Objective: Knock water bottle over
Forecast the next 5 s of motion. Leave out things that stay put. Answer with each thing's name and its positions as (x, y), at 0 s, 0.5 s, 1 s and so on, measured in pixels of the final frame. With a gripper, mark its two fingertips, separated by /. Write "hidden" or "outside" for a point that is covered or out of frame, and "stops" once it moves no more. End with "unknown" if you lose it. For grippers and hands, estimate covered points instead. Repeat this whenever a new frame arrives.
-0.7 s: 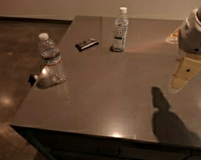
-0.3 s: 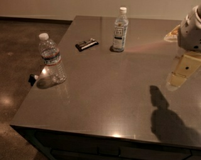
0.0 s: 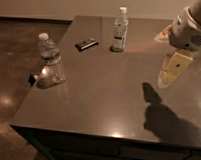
clear water bottle with red-edged label: (52, 59) (52, 59) (52, 59) (52, 59) (52, 59) (52, 59) (52, 59) (51, 60) (56, 55) (69, 46) (92, 43)
robot gripper: (161, 86)/(156, 39) (136, 82)/(133, 38) (112, 80)/(110, 37) (89, 77)/(89, 37) (71, 75)/(72, 37) (56, 72)/(57, 37) (46, 70)/(49, 39) (41, 66)/(44, 44) (47, 58)/(50, 43) (61, 50)/(63, 37) (87, 48)/(85, 34)

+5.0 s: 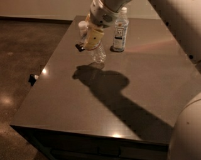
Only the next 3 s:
clear water bottle with red-edged label: (92, 43) (105, 40) (115, 45) (123, 51) (124, 55) (124, 58) (121, 60)
robot gripper: (87, 48)/(85, 34) (100, 47)/(98, 34) (111, 52)/(107, 39) (119, 59)/(113, 47) (120, 65)/(113, 53) (120, 70)/(111, 57) (119, 74)/(109, 60)

